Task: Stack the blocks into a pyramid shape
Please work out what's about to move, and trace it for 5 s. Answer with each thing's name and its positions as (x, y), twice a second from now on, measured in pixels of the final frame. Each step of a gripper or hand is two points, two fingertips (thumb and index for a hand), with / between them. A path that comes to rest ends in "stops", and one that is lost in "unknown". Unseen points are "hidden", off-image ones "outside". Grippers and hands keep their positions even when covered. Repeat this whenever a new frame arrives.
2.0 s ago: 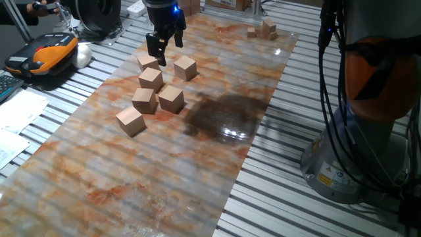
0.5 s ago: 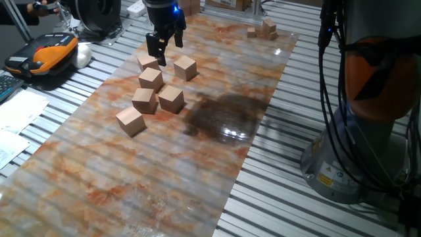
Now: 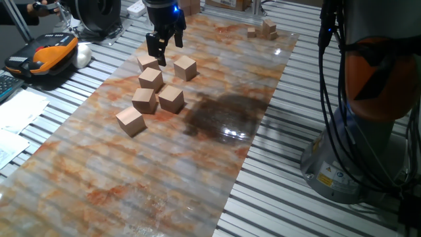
human hand: (46, 3)/(58, 10) (46, 3)/(58, 10) (46, 3)/(58, 10) (46, 3)/(58, 10) (46, 3)/(58, 10) (45, 3)/(57, 9) (43, 3)/(55, 9) (41, 3)/(53, 9) (39, 3)/(51, 9) (36, 2)/(47, 10) (33, 2)/(44, 10)
gripper: (163, 64)/(179, 47) (163, 64)/(179, 47) (165, 63)/(178, 52) (169, 61)/(175, 56) (172, 59)/(172, 59) (171, 59)/(171, 59) (166, 57)/(166, 57) (162, 57)/(162, 57) (157, 58)/(157, 58) (150, 55)/(150, 55) (142, 53)/(142, 53)

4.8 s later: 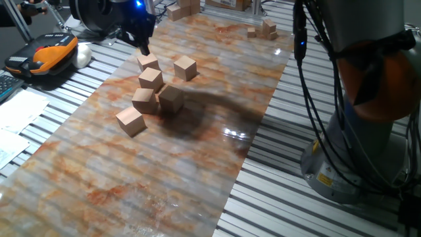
gripper: (145, 54)/(145, 54) (140, 54)/(140, 54) (139, 55)/(139, 55) (136, 58)/(136, 58) (130, 58)/(130, 58) (127, 63)/(127, 63) (127, 65)/(127, 65) (128, 67)/(128, 67) (131, 69)/(131, 69) (135, 73)/(135, 73) (136, 72)/(136, 72)

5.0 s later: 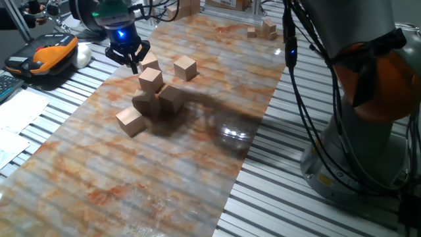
human hand: (34, 6)/(45, 14) (34, 6)/(45, 14) (34, 6)/(45, 14) (38, 6)/(48, 13) (44, 6)/(54, 10) (46, 6)/(57, 9) (46, 6)/(56, 10) stops
gripper: (136, 72)/(136, 72) (135, 71)/(135, 71) (135, 71)/(135, 71) (135, 71)/(135, 71) (135, 71)/(135, 71) (135, 71)/(135, 71) (135, 72)/(135, 72) (131, 73)/(131, 73) (129, 74)/(129, 74) stops

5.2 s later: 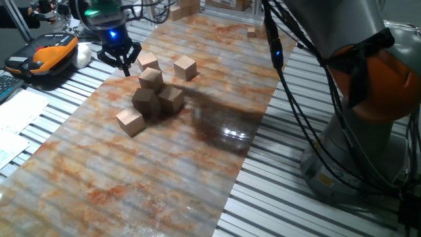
gripper: (128, 75)/(128, 75) (126, 75)/(126, 75) (125, 75)/(127, 75) (122, 77)/(129, 75) (119, 77)/(133, 75) (124, 79)/(139, 77) (126, 81)/(142, 78) stops

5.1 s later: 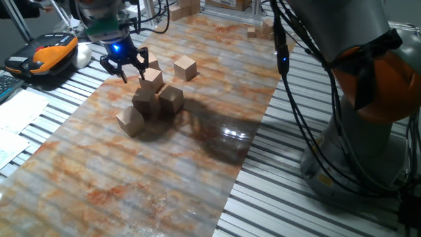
gripper: (127, 81)/(143, 78) (127, 82)/(143, 79) (130, 82)/(140, 80) (131, 82)/(140, 80) (130, 81)/(139, 80) (129, 82)/(140, 80) (126, 82)/(141, 79) (125, 83)/(140, 81) (126, 88)/(141, 85) (129, 89)/(144, 88) (130, 91)/(145, 89)

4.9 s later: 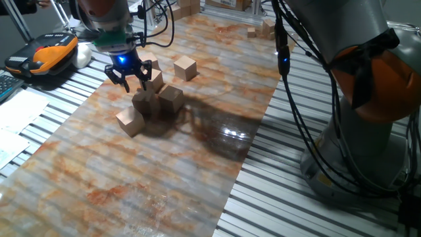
gripper: (130, 91)/(145, 89) (129, 90)/(147, 89) (128, 90)/(149, 88) (127, 89)/(153, 87) (126, 90)/(152, 89) (127, 92)/(152, 90) (128, 95)/(153, 93) (128, 96)/(153, 94) (131, 97)/(151, 95) stops

